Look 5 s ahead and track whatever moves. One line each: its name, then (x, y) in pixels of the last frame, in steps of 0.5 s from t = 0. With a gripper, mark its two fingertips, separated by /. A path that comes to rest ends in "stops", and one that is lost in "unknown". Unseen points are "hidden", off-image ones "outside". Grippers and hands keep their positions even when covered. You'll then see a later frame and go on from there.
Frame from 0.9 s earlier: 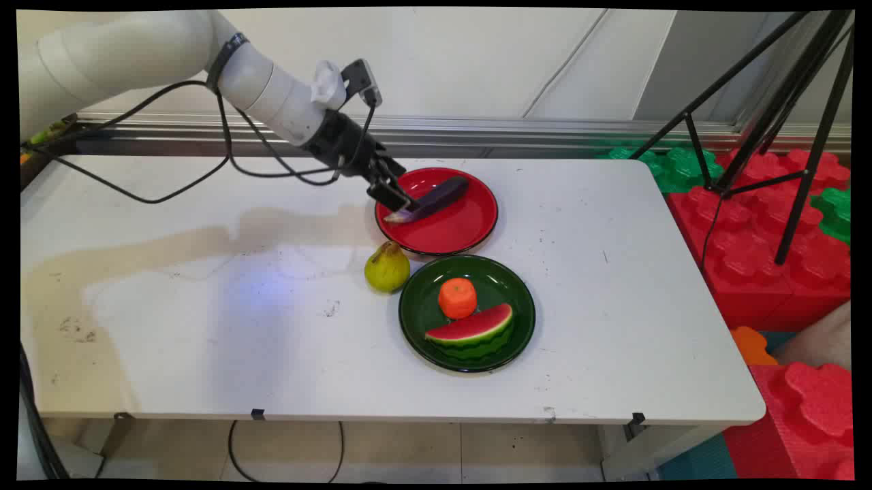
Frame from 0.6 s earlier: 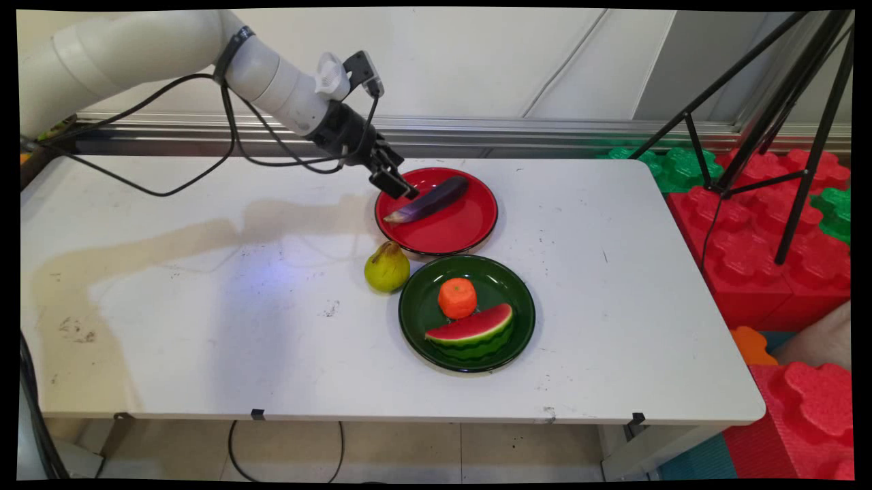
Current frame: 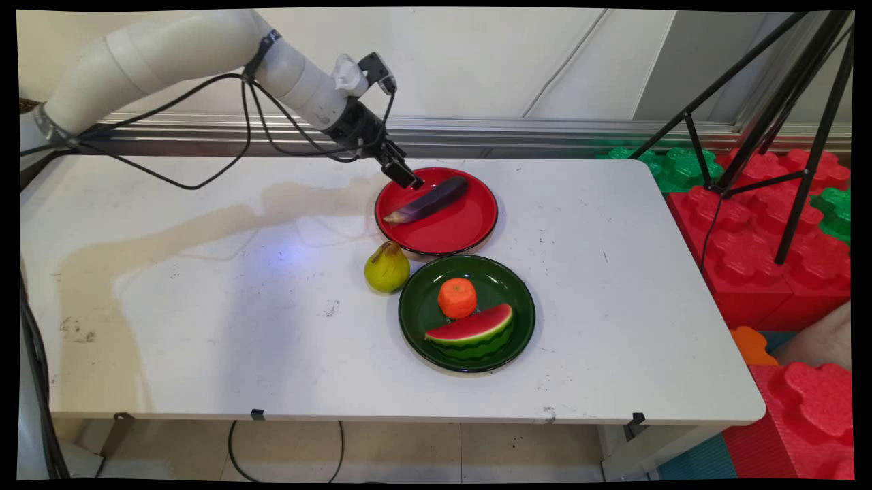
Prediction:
purple eggplant: (429, 201) (429, 201) (429, 201) (429, 201) (428, 200) (426, 198) (424, 194) (415, 186) (391, 182) (358, 183) (320, 196)
black robot gripper: (410, 186)/(420, 184) (420, 192)/(424, 187) (431, 198)/(429, 190) (438, 202)/(432, 192) (438, 202)/(431, 192) (434, 199)/(429, 191) (432, 196)/(426, 187) (422, 186)/(419, 178) (397, 182)/(397, 174) (362, 185)/(365, 175) (321, 199)/(328, 188)

